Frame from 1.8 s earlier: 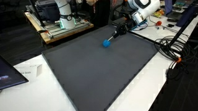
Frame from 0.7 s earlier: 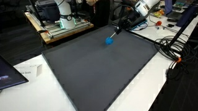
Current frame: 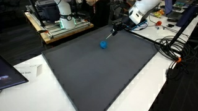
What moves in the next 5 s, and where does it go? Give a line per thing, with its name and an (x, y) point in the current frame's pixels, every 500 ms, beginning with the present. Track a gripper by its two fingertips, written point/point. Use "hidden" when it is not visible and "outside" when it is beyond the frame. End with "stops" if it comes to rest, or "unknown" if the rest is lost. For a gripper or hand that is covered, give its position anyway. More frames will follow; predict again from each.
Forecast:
metal tool with black handle: (110, 35) (114, 35) (118, 35) (115, 40) (112, 44) stops
gripper: (112, 33)/(113, 33) (115, 33)/(116, 33) (119, 33)/(120, 33) (115, 40)/(116, 40) (113, 43)/(114, 43) stops

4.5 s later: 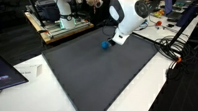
metal tool with black handle: (111, 44) (113, 44) (114, 43) (113, 43) (111, 45) (109, 47) (105, 47) (100, 47) (97, 45) (96, 42) (94, 39)
gripper: (111, 44)/(112, 43) (112, 43)/(113, 43) (113, 42)/(115, 42) (113, 42)/(114, 42) (110, 43)/(112, 43) (108, 46)/(110, 46) (105, 46)/(106, 47) (99, 46)/(101, 46) (97, 45)/(98, 45) (95, 42)/(96, 43) (94, 38)/(95, 39)

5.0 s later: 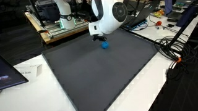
metal tool with black handle: (94, 39) (95, 40) (95, 41) (95, 42) (97, 42) (100, 41) (104, 40) (106, 40) (108, 40) (109, 33) (110, 27)
gripper: (94, 38)/(95, 39) (95, 38)/(96, 39) (94, 41)/(95, 42) (94, 42)/(95, 43) (96, 41)/(97, 42) (100, 40)/(101, 41) (104, 39)/(105, 40) (107, 40)/(108, 41) (108, 38)/(109, 38) (109, 31)/(110, 31) (110, 22)/(112, 22)

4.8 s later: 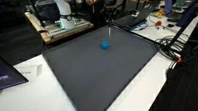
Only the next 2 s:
metal tool with black handle: (110, 29) (109, 24) (108, 19) (105, 30) (101, 41)
gripper: (109, 25)/(111, 25) (110, 19)/(112, 18) (108, 15)/(109, 15) (107, 11)/(109, 11) (105, 8)/(110, 7)

